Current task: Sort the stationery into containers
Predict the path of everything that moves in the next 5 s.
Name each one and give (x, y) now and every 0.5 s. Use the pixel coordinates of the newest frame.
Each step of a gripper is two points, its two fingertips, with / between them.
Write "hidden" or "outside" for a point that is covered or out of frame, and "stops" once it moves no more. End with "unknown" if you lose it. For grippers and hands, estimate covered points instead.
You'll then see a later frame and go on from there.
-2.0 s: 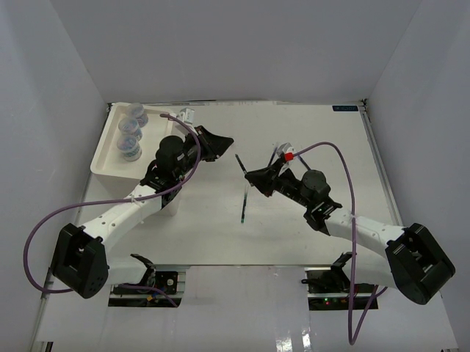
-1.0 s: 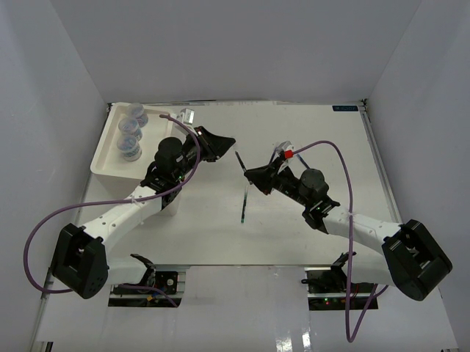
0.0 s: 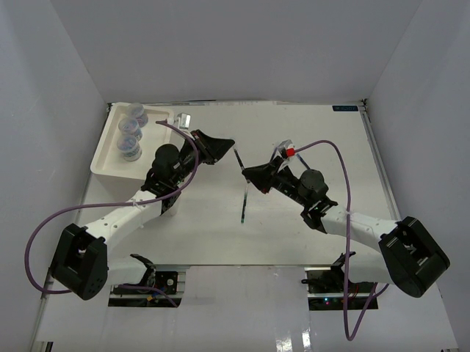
black pen: (242, 164) (241, 162) (241, 161) (241, 158) (242, 156) (244, 155) stops
clear pen cap: (233, 142) (233, 139) (234, 139) (234, 137) (236, 136) (239, 136) (240, 132) (241, 130) (241, 131) (242, 132) hidden
robot's left gripper: (233, 141)/(234, 141) (232, 138)/(233, 138) (234, 139)/(235, 139) (234, 137)/(235, 137) (236, 136)/(237, 136) (238, 136)/(239, 136) (242, 138)/(244, 139) (242, 142)/(249, 147) (240, 133)/(250, 142) (243, 128)/(252, 138) (246, 129)/(253, 138)
robot's right gripper: (243, 169)/(244, 169) (243, 167)/(244, 166) (243, 166)/(244, 165) (243, 163)/(243, 162) (243, 162)/(244, 161) (246, 161)/(247, 161) (248, 159)/(248, 158) (248, 157)/(249, 156) (248, 158)/(248, 157) stops

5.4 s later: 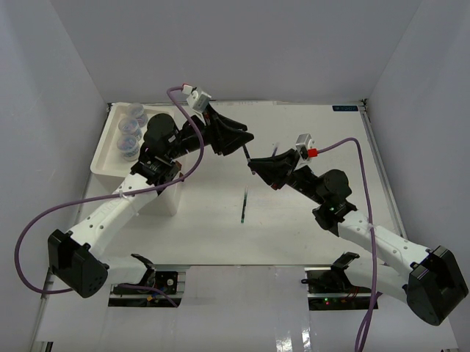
black pen: (248, 154) (247, 154) (245, 154) (244, 153) (244, 151) (244, 150) (244, 149) (248, 150) (256, 153) (259, 164) (269, 178)
clear pen cap: hidden hidden hidden hidden hidden hidden hidden hidden (249, 131) hidden (268, 164)
robot's left gripper: (247, 126)/(253, 134) (249, 130)/(252, 133) (251, 134)/(252, 135) (247, 130)/(248, 131) (246, 128)/(248, 130) (249, 131)/(250, 132) (251, 131)/(252, 133) (259, 129)/(260, 130) (256, 141)/(264, 147) (254, 139)/(265, 146) (225, 144)/(244, 148)
robot's right gripper: (249, 161)/(249, 160) (249, 162)/(249, 161) (248, 162)/(249, 161) (244, 157)/(244, 156) (245, 153)/(245, 152) (245, 154)/(245, 153) (246, 154)/(246, 153) (249, 155)/(249, 154) (259, 158)/(260, 158) (260, 171)/(261, 170) (269, 185)/(269, 184)

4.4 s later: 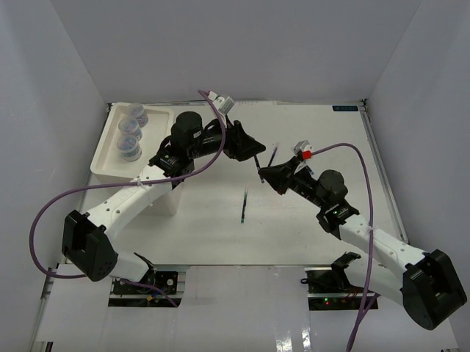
black pen: (257, 162) (267, 176) (277, 200) stops
clear pen cap: hidden (268, 164) (274, 185) stops
cream plastic drawer: (156, 180) (156, 180) (156, 180) (156, 180) (156, 180) (156, 180) (156, 180) (156, 180) (156, 180) (161, 180) (183, 180)
robot's left gripper: (255, 140)/(265, 147) (231, 140)/(249, 144) (213, 161)/(233, 165) (210, 166)/(230, 170) (201, 116)/(225, 119) (127, 111)/(153, 107) (112, 133)/(138, 127) (111, 136)/(137, 129) (111, 135)/(137, 128) (112, 136)/(138, 129) (115, 135)/(141, 129)
robot's right gripper: (260, 169)/(260, 169) (265, 182)/(266, 181) (277, 205)/(278, 205) (270, 202)/(282, 204) (258, 181)/(273, 171) (218, 174)/(225, 160) (188, 180)/(192, 166) (179, 183)/(183, 170) (178, 180)/(180, 172) (181, 178)/(181, 178) (209, 178)/(210, 178)

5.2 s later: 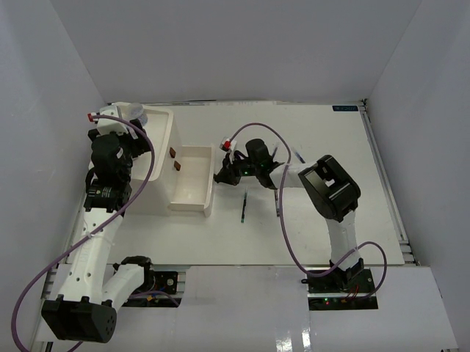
black pen: (276, 199) (276, 199) (276, 199) (276, 199) (276, 199) (276, 199) (276, 199) (276, 199) (276, 199) (275, 198) (264, 195)
green pen: (245, 204) (245, 204) (245, 204) (245, 204) (244, 204) (241, 203) (220, 180) (198, 173) (202, 181) stops
robot's left gripper: (117, 135)/(142, 129) (125, 130)/(152, 125) (199, 126)/(223, 127) (240, 175)/(261, 177) (242, 194)/(253, 195) (244, 198)/(245, 198) (215, 161)/(216, 161) (191, 160)/(206, 161) (234, 164)/(255, 165) (266, 189)/(281, 191) (272, 195)/(274, 195)
robot's right gripper: (215, 178)/(215, 178) (222, 168)/(227, 161) (266, 159)/(289, 153) (301, 180)/(324, 181) (300, 186)/(323, 187) (299, 187)/(322, 188) (293, 192)/(316, 191) (290, 195)/(312, 193) (290, 195)/(312, 192) (292, 196)/(314, 194) (293, 199)/(315, 197)

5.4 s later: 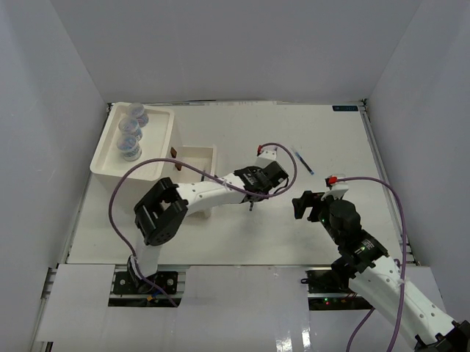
black pen: (255, 192) (215, 171) (198, 173) (198, 178) (198, 178) (198, 178) hidden hidden hidden hidden (198, 178)
blue pen: (303, 161) (303, 161) (303, 161) (303, 161) (302, 162) (297, 172) (276, 181) (263, 181) (261, 178) (228, 168) (193, 163)
robot's left gripper: (254, 188)/(255, 188) (201, 158)/(202, 158) (188, 163)/(200, 165) (194, 162)/(211, 164) (195, 162)/(211, 164) (203, 166)/(219, 167) (236, 180)/(252, 179) (253, 176)/(267, 174) (261, 174)/(261, 174) (241, 172)/(241, 172) (192, 160)/(194, 160)
robot's right gripper: (293, 200)/(315, 198) (291, 206)/(312, 204) (293, 179)/(316, 178) (297, 167)/(318, 164) (300, 170)/(313, 168) (301, 187)/(302, 187) (281, 194)/(281, 194) (264, 192)/(265, 192) (262, 194)/(262, 194) (259, 197)/(276, 193) (269, 198)/(289, 196)

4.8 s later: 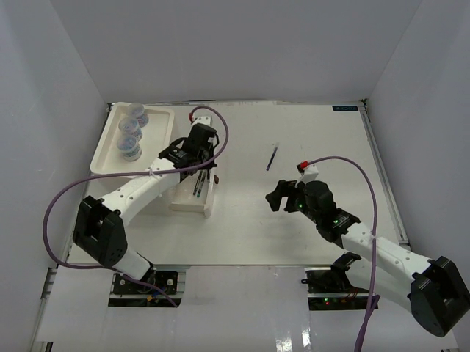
blue pen: (209, 161) (189, 169) (186, 177) (186, 177) (186, 177) (186, 177) hidden (186, 177) (186, 177) hidden (186, 177)
purple pen: (272, 156) (272, 156) (272, 156) (274, 157) (277, 160) (277, 190) (253, 198) (253, 194) (248, 189) (230, 178) (203, 165)
robot's left gripper: (208, 161)/(209, 161) (184, 166)/(194, 166) (191, 166)/(212, 167) (199, 162)/(220, 163) (204, 164)/(224, 165) (213, 169)/(232, 167) (243, 185)/(262, 182) (252, 189)/(259, 188) (253, 188)/(256, 187) (218, 157)/(221, 157) (196, 170)/(203, 172)
robot's right gripper: (267, 196)/(286, 193) (271, 198)/(291, 196) (270, 167)/(293, 169) (270, 156)/(286, 158) (278, 163)/(279, 163) (274, 193)/(275, 193) (253, 198)/(253, 198) (251, 194)/(252, 194) (248, 196)/(257, 193) (254, 202)/(272, 196) (255, 210)/(273, 202)

